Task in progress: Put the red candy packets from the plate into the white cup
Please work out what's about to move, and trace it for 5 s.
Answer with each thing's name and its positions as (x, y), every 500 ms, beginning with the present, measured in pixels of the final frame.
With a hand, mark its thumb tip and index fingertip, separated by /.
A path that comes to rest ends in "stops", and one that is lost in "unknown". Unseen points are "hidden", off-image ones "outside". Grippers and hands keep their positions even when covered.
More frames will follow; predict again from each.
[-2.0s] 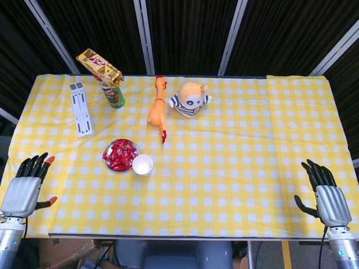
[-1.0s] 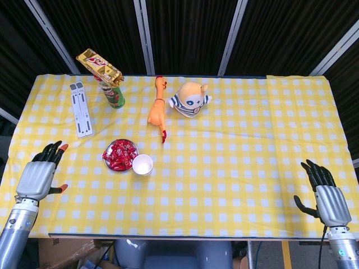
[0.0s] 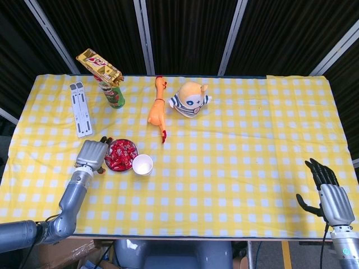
red candy packet: (123, 165) (123, 165) (127, 170) (129, 177) stops
red candy packet: (118, 151) (118, 151) (120, 153) (120, 154) (118, 152) (119, 148) (135, 150) (145, 159) (144, 167) stops
left robot hand: (103, 171)/(111, 140) (110, 169)/(118, 142) (114, 166)/(120, 147) (115, 160)/(120, 149) (114, 156)/(118, 146) (114, 154)/(118, 140) (128, 155)/(133, 142) (139, 161)/(145, 150) (140, 166)/(147, 150) (128, 167)/(138, 143) (112, 164)/(122, 136)

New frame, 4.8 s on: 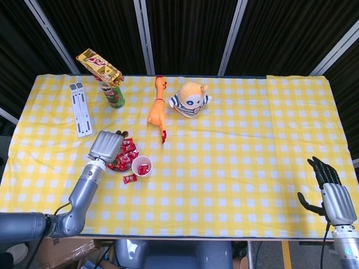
red candy packet: (129, 148) (129, 148) (129, 148) (129, 148) (129, 148) (128, 151) (126, 153) (124, 154) (122, 152) (122, 150) (137, 153)
left robot hand: (116, 162)/(126, 134) (108, 166)/(117, 139) (114, 166)/(123, 140) (119, 166)/(128, 140) (119, 165)/(127, 142) (120, 165)/(126, 146) (120, 163)/(125, 148) (120, 161)/(125, 148) (118, 158)/(123, 146) (119, 153)/(123, 141) (132, 156)/(138, 145)

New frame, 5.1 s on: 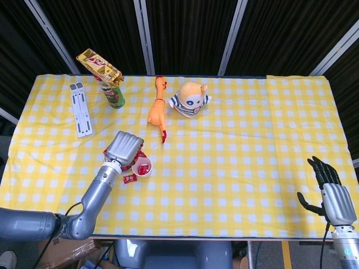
red candy packet: (140, 154) (145, 163) (145, 166) stops
left robot hand: (136, 157)/(141, 146) (141, 165)/(148, 154) (141, 170)/(150, 151) (128, 165)/(137, 141) (111, 166)/(119, 140) (108, 166)/(115, 140) (112, 167)/(119, 142) (115, 167)/(121, 145) (117, 165)/(123, 148) (117, 162)/(121, 149) (115, 158)/(119, 148)

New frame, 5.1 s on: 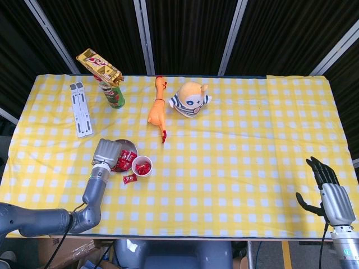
red candy packet: hidden hidden (117, 145) (138, 151) (147, 159) (146, 162) stops
left robot hand: (115, 157)/(119, 147) (111, 152)/(116, 143) (116, 149)/(120, 136) (136, 157)/(141, 145) (144, 165)/(150, 153) (143, 167)/(151, 154) (142, 173)/(152, 152) (138, 171)/(148, 147) (123, 165)/(132, 140) (120, 170)/(127, 145) (118, 170)/(125, 147)

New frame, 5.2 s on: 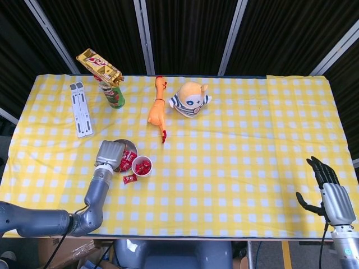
red candy packet: (125, 155) (126, 155) (126, 155) (127, 155) (124, 155) (123, 150) (137, 152) (144, 159) (145, 163) (144, 165) (143, 166)
left robot hand: (118, 170)/(125, 147) (120, 169)/(126, 148) (120, 168)/(126, 149) (121, 164)/(127, 150) (121, 161)/(126, 150) (120, 157)/(125, 144) (134, 159)/(141, 144) (142, 165)/(148, 152) (141, 170)/(149, 154) (139, 171)/(147, 153) (135, 171)/(144, 150)

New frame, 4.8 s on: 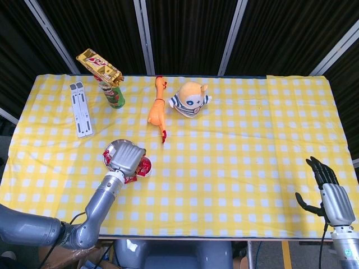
red candy packet: (130, 179) (130, 179) (130, 179) (130, 179) (130, 179) (130, 179) (130, 179) (130, 178) (130, 164) (137, 162) (142, 165)
left robot hand: (136, 171)/(145, 152) (132, 171)/(142, 146) (118, 184)/(124, 159) (121, 189)/(124, 167) (125, 189)/(128, 170) (126, 188)/(129, 172) (128, 186)/(131, 173) (128, 184)/(131, 173) (127, 170)/(132, 155) (135, 167)/(139, 152) (139, 170)/(144, 150)

